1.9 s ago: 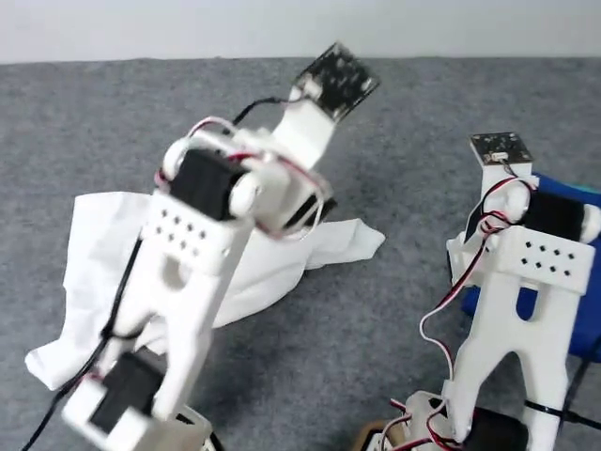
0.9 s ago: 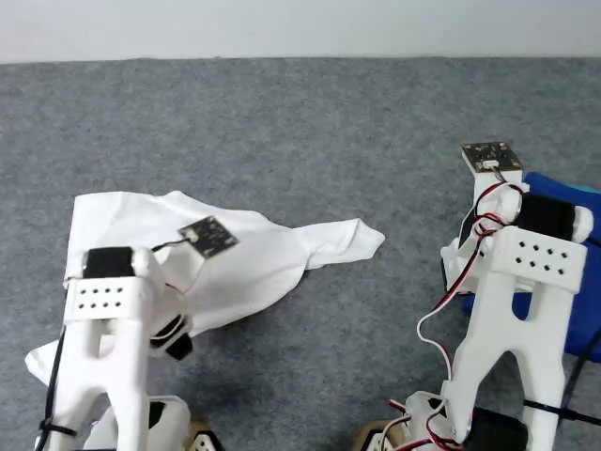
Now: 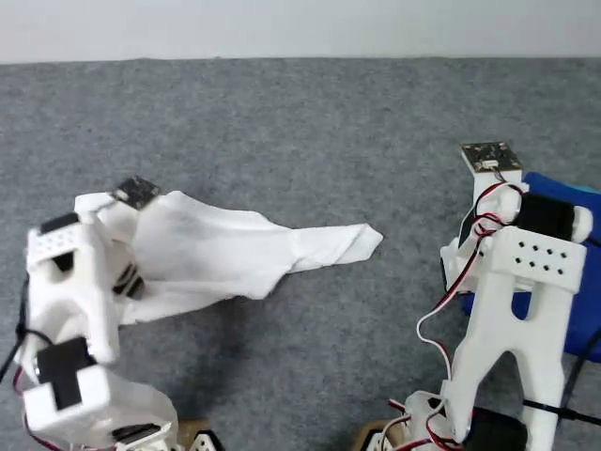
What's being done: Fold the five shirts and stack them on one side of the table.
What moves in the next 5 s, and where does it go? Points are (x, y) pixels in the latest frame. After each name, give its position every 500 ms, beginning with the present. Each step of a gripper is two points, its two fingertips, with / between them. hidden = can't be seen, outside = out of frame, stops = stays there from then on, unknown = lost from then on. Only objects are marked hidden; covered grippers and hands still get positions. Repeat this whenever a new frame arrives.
white printed T-shirt: (180, 265) (178, 265) (177, 264) (176, 264) (174, 258) (174, 256) (174, 256) (177, 251) (183, 248) stops
left gripper: (137, 298)/(128, 285) (112, 270)/(105, 249) (136, 286)/(126, 262) (161, 303)/(147, 275) (165, 282)/(152, 260) (157, 262)/(145, 238) (163, 280)/(149, 254) (173, 260)/(161, 239) (160, 241)/(149, 218) (168, 287)/(155, 257) (176, 289)/(161, 255)

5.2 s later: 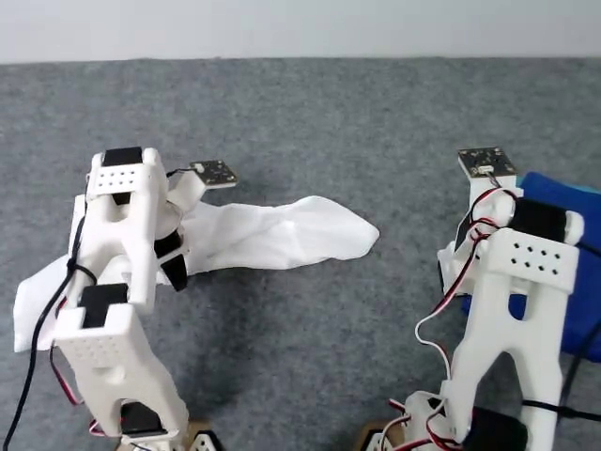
white printed T-shirt: (183, 248) (183, 247) (180, 248) (175, 256) (175, 258) (175, 258) (185, 240) (201, 208) (224, 190) (274, 223) (308, 244)
left gripper: (179, 290)/(163, 255) (167, 281)/(157, 264) (145, 271)/(140, 264) (110, 289)/(105, 284) (109, 301)/(104, 296) (111, 305)/(105, 299) (96, 271)/(90, 265) (70, 212)/(64, 206) (45, 165)/(38, 160) (25, 170)/(17, 167) (18, 168)/(8, 166)
right gripper: (456, 294)/(466, 292) (456, 294)/(466, 292) (444, 287)/(453, 283) (399, 263)/(404, 251) (344, 240)/(342, 221) (326, 234)/(327, 223) (333, 189)/(336, 181) (357, 116)/(363, 110) (396, 67)/(405, 62) (496, 112)/(506, 111) (560, 131)/(570, 133)

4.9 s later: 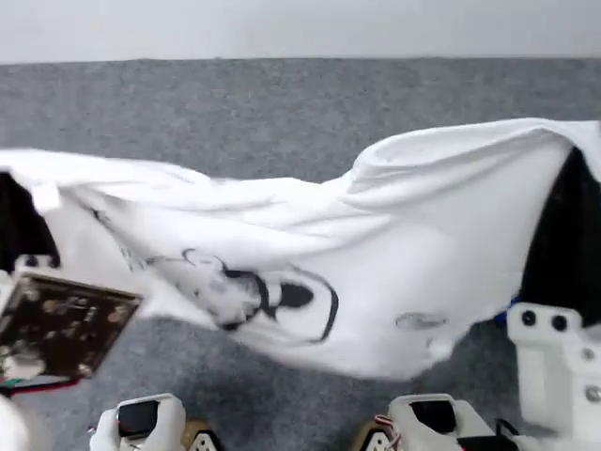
white printed T-shirt: (315, 249) (283, 223) (264, 185) (269, 160) (266, 172) (272, 215) (271, 229) (270, 240) stops
left gripper: (9, 174)/(0, 172) (52, 143)/(42, 143) (87, 96)/(77, 96) (99, 68)/(89, 68) (99, 98)/(91, 93) (122, 183)/(116, 178) (125, 200)/(119, 194) (127, 214)/(121, 207) (109, 200)/(110, 182) (147, 198)/(142, 178) (151, 194)/(145, 177)
right gripper: (576, 148)/(586, 150) (497, 62)/(508, 63) (436, 13)/(446, 12) (445, 3)/(454, 5) (397, 40)/(407, 37) (384, 137)/(393, 133) (383, 189)/(390, 184) (379, 232)/(387, 223) (374, 235)/(378, 207) (348, 209)/(352, 186) (352, 204)/(355, 183)

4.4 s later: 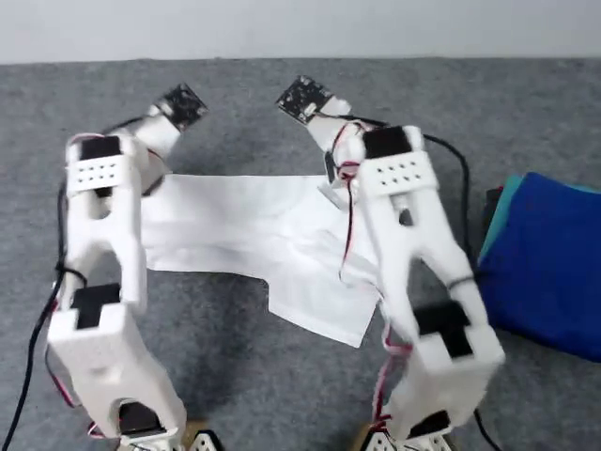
left gripper: (146, 198)/(142, 179) (150, 195)/(144, 178) (153, 191)/(147, 177) (157, 187)/(149, 176) (167, 193)/(160, 181) (177, 198)/(171, 187) (165, 203)/(158, 192) (146, 208)/(140, 197) (122, 213)/(116, 202) (85, 217)/(79, 207) (73, 221)/(66, 211)
right gripper: (347, 210)/(351, 186) (351, 205)/(354, 184) (354, 200)/(357, 181) (358, 195)/(360, 179) (351, 211)/(352, 196) (343, 228)/(344, 214) (339, 227)/(340, 213) (336, 221)/(338, 207) (328, 227)/(330, 215) (304, 271)/(307, 262) (284, 269)/(288, 261)

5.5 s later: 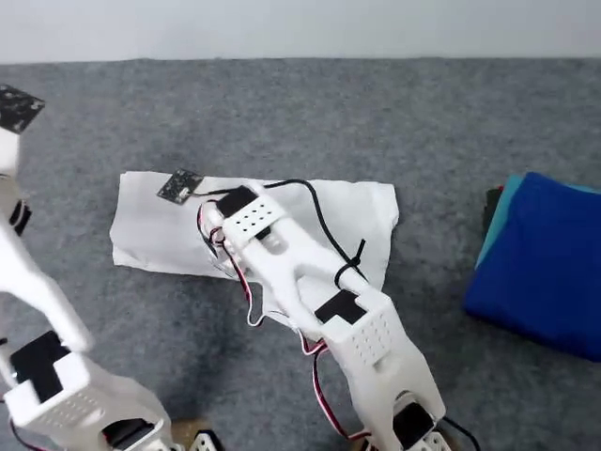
left gripper: (19, 236)/(11, 225) (8, 241)/(2, 231) (5, 237)/(0, 227) (58, 220)/(52, 209) (233, 250)/(225, 235) (300, 287)/(293, 268) (303, 287)/(298, 274) (295, 258)/(290, 248) (287, 250)/(279, 236) (273, 235)/(263, 218) (227, 218)/(218, 212)
right gripper: (237, 276)/(240, 269) (201, 240)/(207, 232) (194, 246)/(200, 238) (240, 212)/(247, 205) (357, 221)/(365, 215) (421, 263)/(431, 258) (427, 266)/(437, 261) (425, 265)/(435, 261) (415, 263)/(425, 257) (389, 254)/(398, 246) (359, 265)/(364, 251)

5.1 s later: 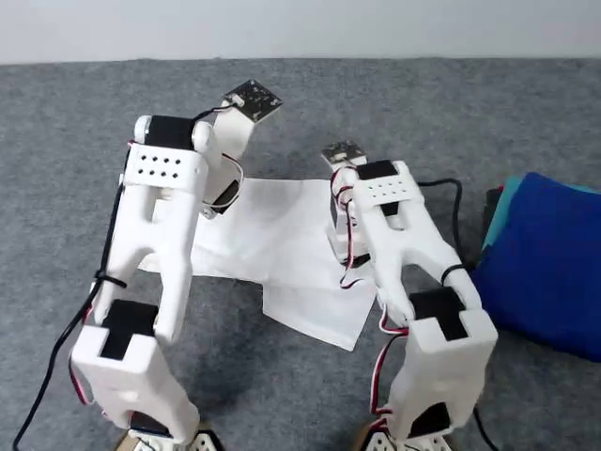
white printed T-shirt: (265, 242) (265, 242) (265, 242) (265, 242) (262, 239) (256, 231) stops
left gripper: (218, 215)/(209, 210) (259, 251)/(249, 232) (317, 344)/(314, 319) (317, 346)/(313, 323) (318, 318)/(313, 312) (319, 279)/(313, 272) (321, 257)/(311, 242) (309, 237)/(299, 221) (295, 248)/(285, 229) (282, 268)/(271, 245) (269, 271)/(260, 251)
right gripper: (353, 268)/(357, 252) (415, 259)/(421, 248) (449, 272)/(456, 262) (452, 269)/(459, 259) (453, 268)/(460, 258) (453, 268)/(460, 258) (453, 268)/(460, 258) (453, 268)/(460, 258) (454, 266)/(462, 257) stops

